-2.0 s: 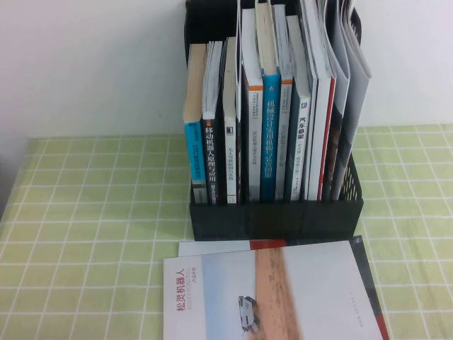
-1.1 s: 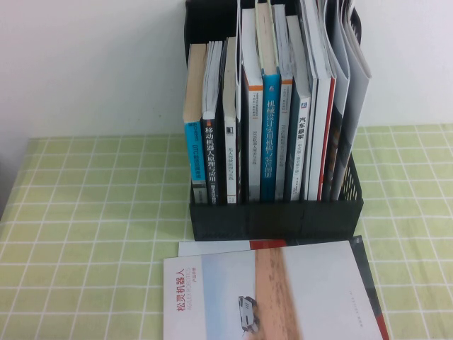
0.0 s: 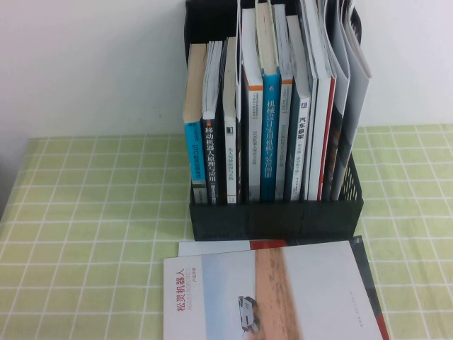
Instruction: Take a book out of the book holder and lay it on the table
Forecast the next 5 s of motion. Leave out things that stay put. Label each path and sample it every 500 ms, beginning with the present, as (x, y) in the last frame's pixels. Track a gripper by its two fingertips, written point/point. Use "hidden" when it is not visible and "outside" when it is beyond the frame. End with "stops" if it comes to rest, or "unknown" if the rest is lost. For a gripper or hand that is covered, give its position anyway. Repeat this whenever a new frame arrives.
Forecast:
robot's left gripper: outside outside outside outside outside outside (111, 86)/(111, 86) (256, 33)/(256, 34) (382, 47)/(382, 47) (363, 69)/(363, 69) (356, 67)/(356, 67)
robot's right gripper: outside outside outside outside outside outside (439, 149)/(439, 149) (413, 105)/(424, 102) (379, 118)/(400, 109) (354, 113)/(373, 105) (333, 116)/(349, 108)

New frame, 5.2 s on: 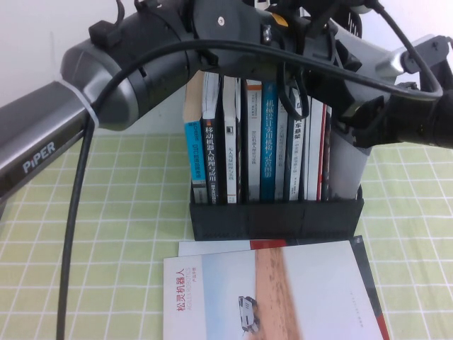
white brochure with car photo: (357, 105) (386, 50) (348, 22) (285, 111) (275, 179) (279, 234) (282, 290) (286, 300) (289, 299) stops
robot's left gripper: (354, 67)/(354, 67) outside outside outside outside outside outside outside outside outside outside
robot's right gripper: (340, 112)/(342, 111) outside outside (329, 53)/(329, 51) (289, 221)/(289, 219) (258, 285)/(257, 284) (254, 332)/(251, 296) outside/(169, 291) (284, 39)/(285, 34) outside outside

